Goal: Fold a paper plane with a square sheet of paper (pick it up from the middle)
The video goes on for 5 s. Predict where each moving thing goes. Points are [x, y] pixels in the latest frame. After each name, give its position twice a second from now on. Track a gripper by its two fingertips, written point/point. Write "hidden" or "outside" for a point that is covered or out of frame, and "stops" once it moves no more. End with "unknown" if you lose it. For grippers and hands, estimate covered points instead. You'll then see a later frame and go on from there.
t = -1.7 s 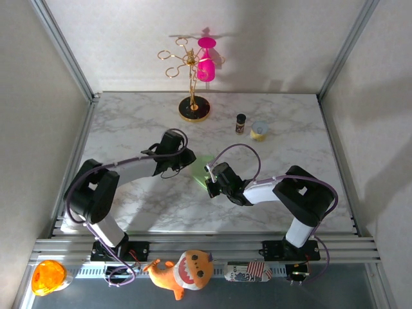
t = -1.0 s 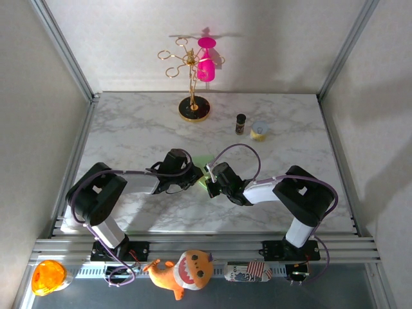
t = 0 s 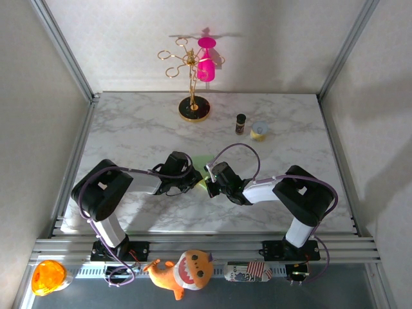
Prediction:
robot's right gripper: [208, 181]/[208, 181] [207, 182]/[208, 181] [206, 179]/[212, 176] [205, 186]/[207, 185] [204, 185]/[205, 185] [205, 189]/[206, 189] [206, 190]/[207, 190] [207, 190]/[208, 190] [211, 193]/[212, 193] stops

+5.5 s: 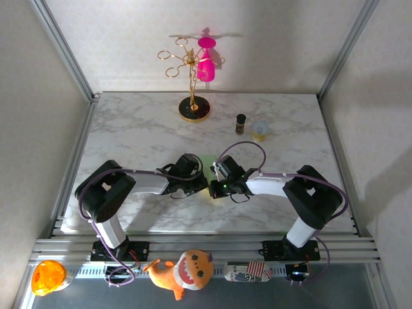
robot's left gripper: [206, 185]/[207, 185] [201, 179]/[202, 178] [185, 166]/[186, 165] [201, 171]/[202, 171] [201, 176]/[202, 176] [202, 175]/[202, 175] [202, 175]/[202, 175] [202, 167]/[207, 164] [185, 167]/[191, 162] [192, 175]/[197, 170] [195, 174]/[199, 170]
robot's right gripper: [211, 193]/[212, 193] [211, 193]/[212, 193] [211, 192]/[212, 192] [211, 191]/[212, 190] [209, 187]/[211, 187] [206, 185]/[207, 185] [214, 194]/[215, 194] [215, 177]/[217, 177] [208, 176]/[211, 176] [210, 179]/[214, 180] [210, 179]/[214, 180]

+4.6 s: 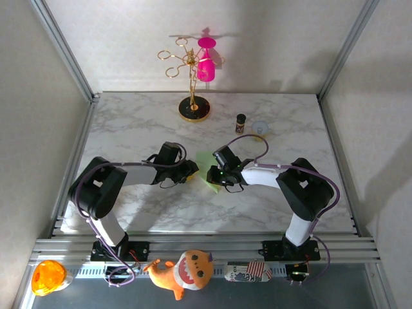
light green paper sheet: [207, 169] [207, 169] [207, 169] [207, 169] [206, 168] [200, 165] [194, 165] [193, 166] [191, 167] [190, 169] [191, 171]
robot's left gripper: [193, 175]/[198, 171] [195, 173]/[199, 170] [198, 172]/[200, 170] [199, 171]/[201, 170] [199, 169]/[199, 169] [196, 163]/[196, 163] [195, 164]/[195, 164] [195, 164]/[195, 164] [185, 163]/[188, 159] [181, 172]/[182, 170] [191, 174]/[192, 172]
robot's right gripper: [210, 179]/[214, 180] [210, 179]/[214, 180] [210, 179]/[214, 180] [210, 179]/[214, 180] [209, 176]/[217, 177] [209, 170]/[222, 164] [202, 179]/[210, 172] [204, 175]/[208, 171] [204, 175]/[205, 174] [202, 177]/[203, 176] [203, 179]/[204, 177]

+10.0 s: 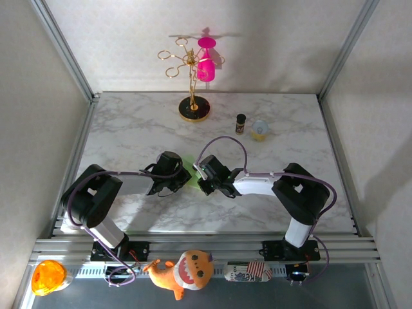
light green paper sheet: [190, 174] [189, 175] [189, 176] [189, 176] [190, 176] [190, 176] [190, 176] [197, 174] stops
robot's left gripper: [189, 178]/[190, 177] [187, 177]/[188, 176] [185, 175]/[186, 175] [188, 176]/[190, 174] [192, 170]/[193, 170] [194, 173]/[194, 173] [193, 171]/[193, 171] [193, 170]/[193, 169] [198, 173]/[198, 172] [204, 172]/[204, 172] [202, 172]/[202, 172]

